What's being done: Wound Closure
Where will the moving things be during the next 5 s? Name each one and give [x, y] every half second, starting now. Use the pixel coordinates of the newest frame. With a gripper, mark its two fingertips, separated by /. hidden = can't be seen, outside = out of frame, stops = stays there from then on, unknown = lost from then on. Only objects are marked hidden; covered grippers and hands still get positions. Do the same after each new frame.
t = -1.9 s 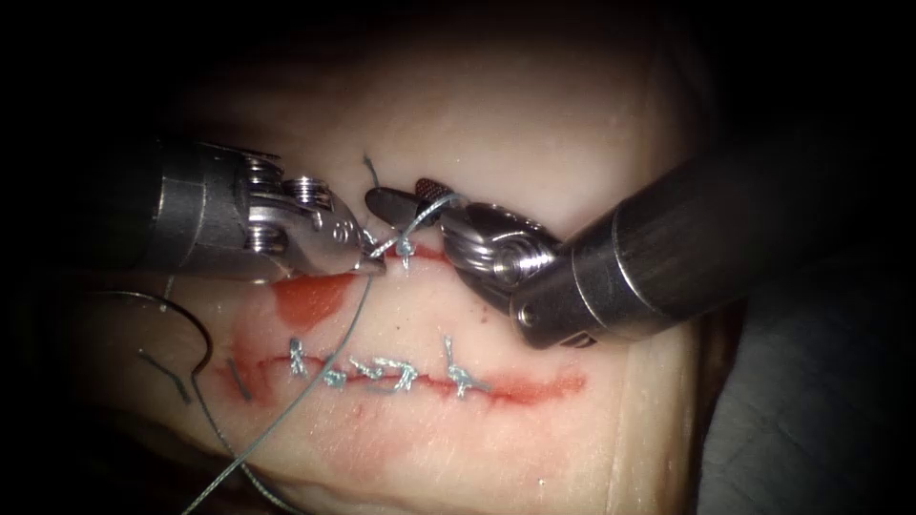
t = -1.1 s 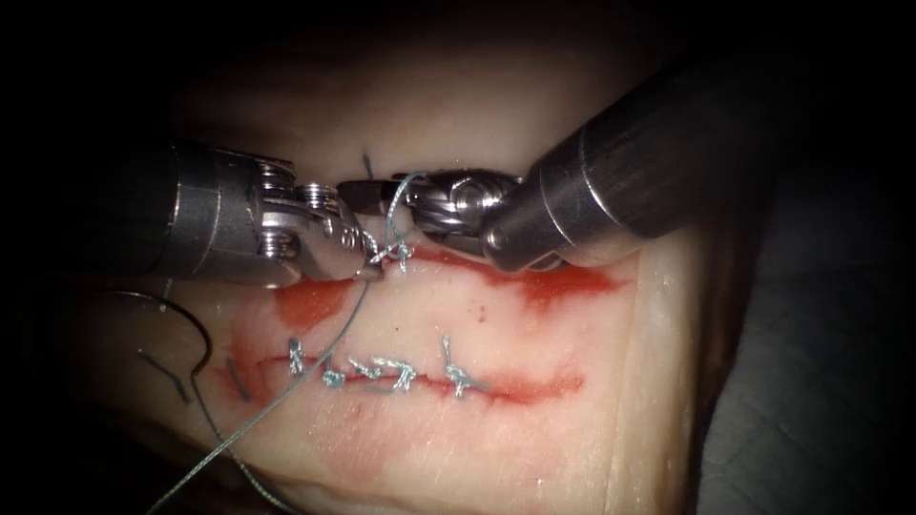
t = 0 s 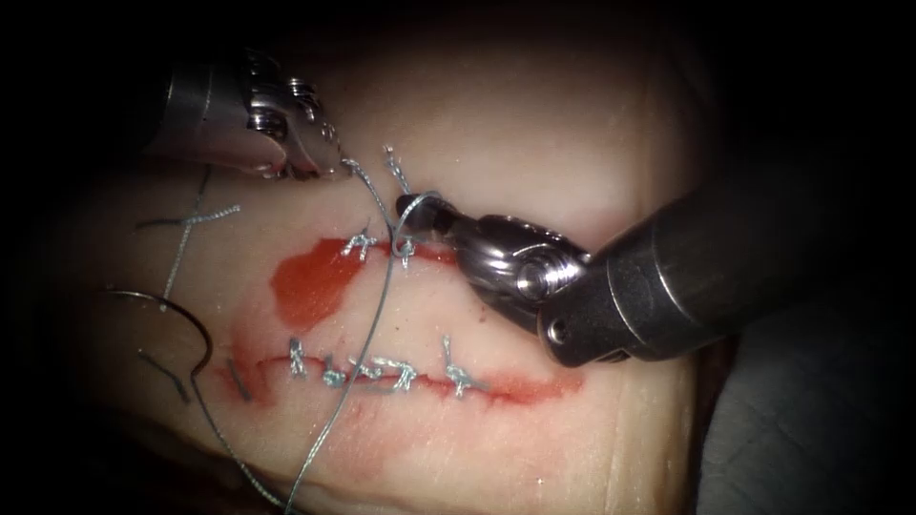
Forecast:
long teal suture thread: [364, 336] [323, 283] [329, 268] [330, 248] [328, 244] [322, 249] [323, 250] [339, 244] [344, 248] [335, 262] [301, 312]
short teal thread tail: [402, 189] [380, 273] [365, 335] [365, 325] [364, 304] [358, 302] [361, 306] [371, 320] [376, 328] stops
left gripper: [352, 164]/[346, 175] [374, 110]/[363, 116] [382, 86]/[370, 91] [392, 55]/[381, 59] [403, 55]/[393, 59] [401, 69]/[391, 72] [396, 67]/[386, 71] [390, 38]/[382, 43] [365, 39]/[359, 45] [326, 71]/[320, 77] [189, 279]/[182, 283]
right gripper: [398, 203]/[405, 199] [376, 294]/[383, 285] [360, 348]/[365, 337] [361, 335]/[363, 324] [355, 313]/[358, 301] [350, 311]/[353, 298] [352, 316]/[356, 303] [401, 315]/[422, 263] [452, 269]/[490, 205] [484, 197]/[533, 155] [492, 182]/[544, 145]

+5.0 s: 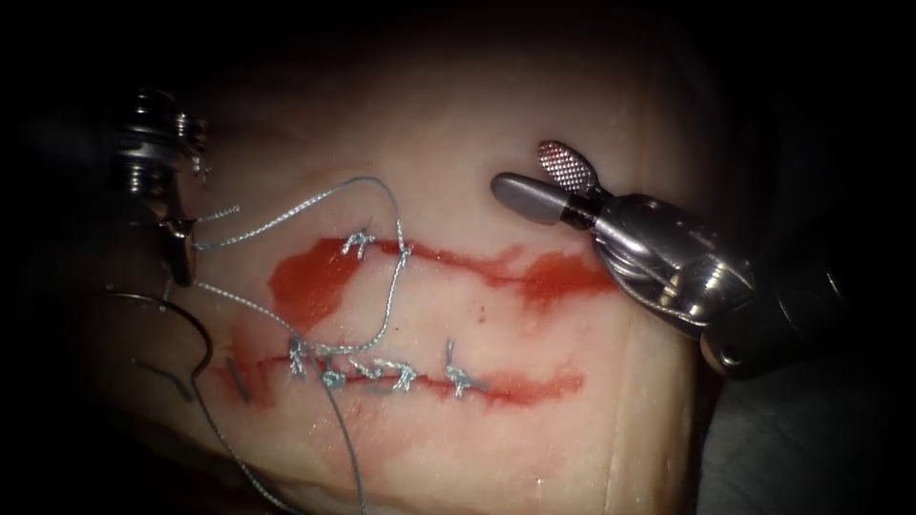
long teal suture thread: [301, 312] [280, 294] [293, 266] [300, 255] [287, 250] [289, 250] [288, 250] [286, 251] [287, 252] [286, 247] [220, 254]
short teal thread tail: [376, 328] [376, 328] [375, 325] [362, 309] [346, 290] [346, 291] [345, 293] [346, 297] [350, 302] stops
left gripper: [189, 279]/[182, 283] [164, 181]/[157, 185] [245, 53]/[237, 57] [291, 9]/[282, 13] outside outside outside outside outside outside [130, 103]/[122, 109]
right gripper: [492, 182]/[544, 145] [492, 188]/[541, 150] [443, 188]/[494, 149] [379, 175]/[431, 135] [329, 165]/[383, 124] [317, 177]/[368, 138] [307, 189]/[355, 150] [294, 200]/[335, 167] [299, 231]/[316, 217] [298, 214]/[337, 179] [378, 130]/[417, 100]

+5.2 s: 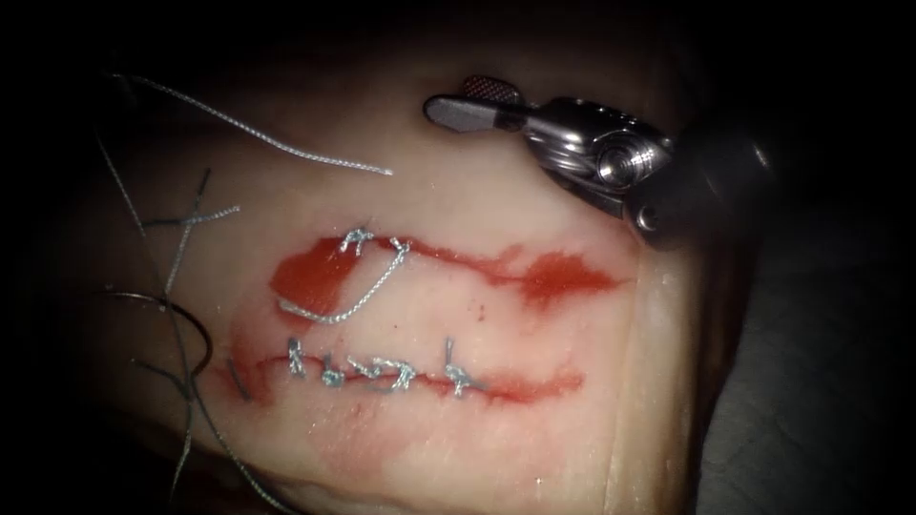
long teal suture thread: [179, 260] [233, 358] stops
short teal thread tail: [352, 302] [355, 305] [355, 305] [355, 305] [360, 291] [366, 277] [375, 250] [387, 213] [400, 176] stops
left gripper: [130, 103]/[122, 109] [105, 177]/[74, 150] [305, 246]/[291, 215] [336, 310]/[328, 276] [340, 282]/[333, 264] [344, 254]/[337, 252] [359, 217]/[353, 222] [382, 173]/[375, 179] [405, 129]/[398, 136] [409, 121]/[402, 128] [409, 122]/[402, 129]
right gripper: [425, 107]/[464, 82] [418, 117]/[461, 90] [419, 122]/[462, 94] [412, 129]/[455, 102] [412, 142]/[454, 114] [411, 156]/[453, 127] [397, 167]/[438, 136] [373, 177]/[415, 143] [350, 187]/[391, 150] [332, 195]/[373, 158] [315, 202]/[357, 165]

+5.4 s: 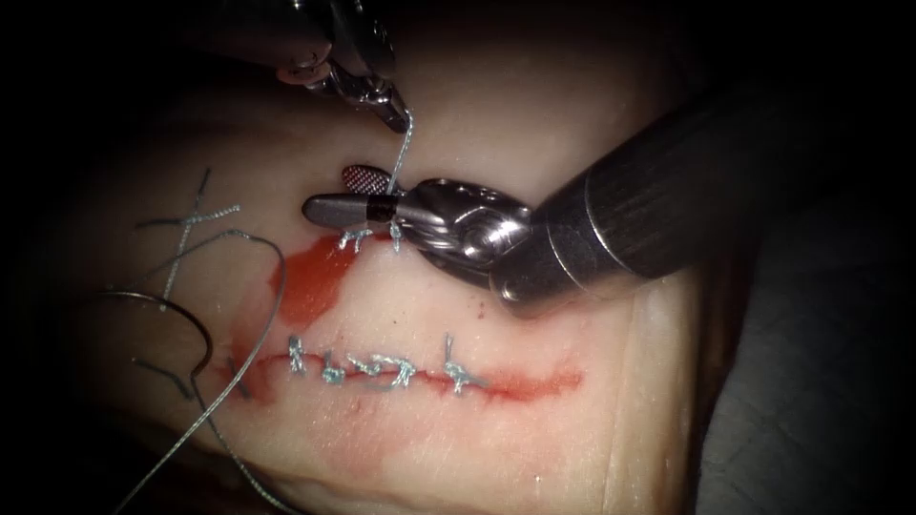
short teal thread tail: [398, 172] [393, 175] [398, 175] [404, 176] [402, 175] [373, 151] [291, 173] [173, 224] [179, 208] [175, 211] [160, 223]
left gripper: [409, 123]/[402, 130] [409, 127]/[402, 135] [409, 128]/[402, 135] [409, 129]/[402, 136] [409, 129]/[402, 136] [342, 148]/[335, 154] [258, 172]/[250, 177] [143, 206]/[135, 209] [148, 199]/[141, 203] [152, 215]/[145, 219] [149, 239]/[142, 242]
right gripper: [302, 207]/[343, 172] [300, 204]/[330, 179] [300, 206]/[333, 178] [299, 209]/[336, 177] [303, 189]/[326, 170] [340, 168]/[361, 152] [376, 149]/[412, 123] [503, 89]/[543, 78] [511, 114]/[550, 103] [504, 121]/[543, 109] [498, 124]/[538, 112]

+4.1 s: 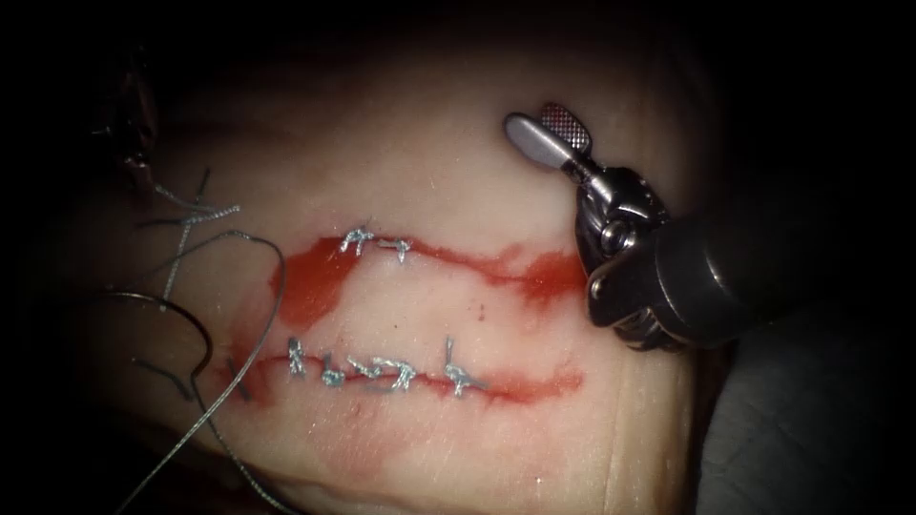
curved suture needle: [179, 319] [179, 319] [179, 319] [179, 319] [179, 319] [177, 318] [169, 315] [172, 318] [174, 321] [178, 308] [190, 234]
long teal suture thread: [233, 358] [233, 358] [233, 358] [233, 358] [233, 358] [227, 360] [200, 367] [198, 363] [195, 358] [196, 357] [234, 353]
short teal thread tail: [186, 202] [172, 214] [150, 246] [107, 339] [107, 339] [107, 340] [105, 342] [105, 344] [105, 345] [104, 348] [102, 355]
bent teal thread scrap: [189, 219] [189, 219] [174, 234] [114, 293] [114, 293] [114, 296] [115, 308] [116, 308] [117, 309] [119, 300] [136, 248]
left gripper: [155, 196]/[147, 200] [151, 220]/[144, 223] [142, 228]/[134, 229] [128, 202]/[119, 193] [179, 288]/[180, 261] [161, 334]/[159, 309] [150, 317]/[143, 320] [151, 315]/[144, 318] [151, 312]/[144, 315] [151, 298]/[144, 300] [158, 231]/[151, 235]
right gripper: [508, 119]/[547, 107] [503, 122]/[542, 110] [497, 125]/[538, 112] [494, 128]/[534, 115] [490, 130]/[530, 118] [488, 132]/[526, 119] [486, 133]/[525, 120] stops

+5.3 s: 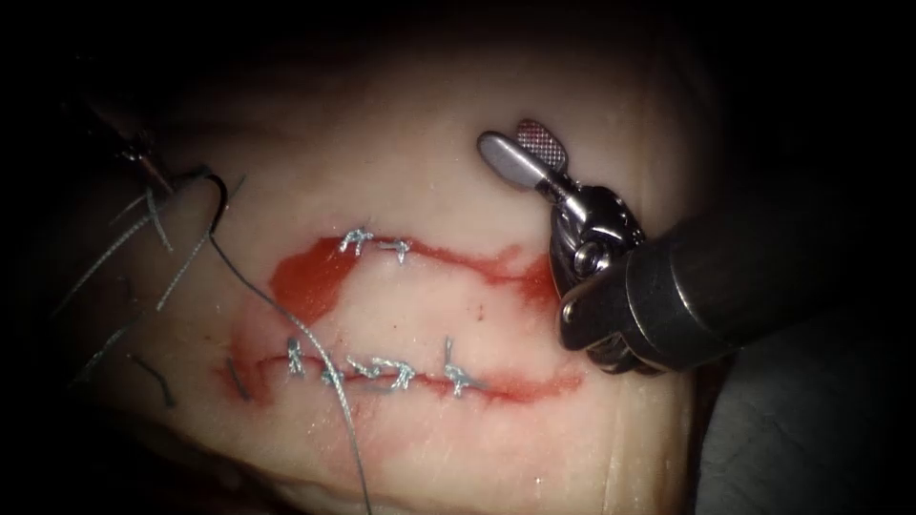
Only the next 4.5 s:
curved suture needle: [199, 190] [189, 114] [192, 166] [195, 161] [189, 161] [138, 181] [149, 149] [190, 164] [233, 197] [278, 220]
long teal suture thread: [279, 336] [604, 236] [494, 279] [497, 260] [498, 133] [286, 37] [286, 42] [292, 65] [338, 82] [406, 107]
bent teal thread scrap: [153, 212] [208, 192] [189, 152] [197, 162] [199, 216] [196, 248] [186, 269] stops
left gripper: [172, 190]/[166, 196] [199, 183]/[196, 190] [199, 147]/[197, 154] [194, 154]/[193, 162] [188, 200]/[186, 207] [187, 230]/[183, 235] [151, 176]/[148, 182] [171, 218]/[165, 226] [215, 253]/[207, 263] [255, 282]/[244, 292]
right gripper: [481, 137]/[521, 123] [467, 147]/[508, 132] [464, 149]/[505, 133] [435, 174]/[475, 154] [424, 185]/[465, 163] [423, 186]/[463, 164] [416, 187]/[457, 166] [398, 191]/[432, 173] [357, 201]/[362, 213] [327, 173]/[320, 209]

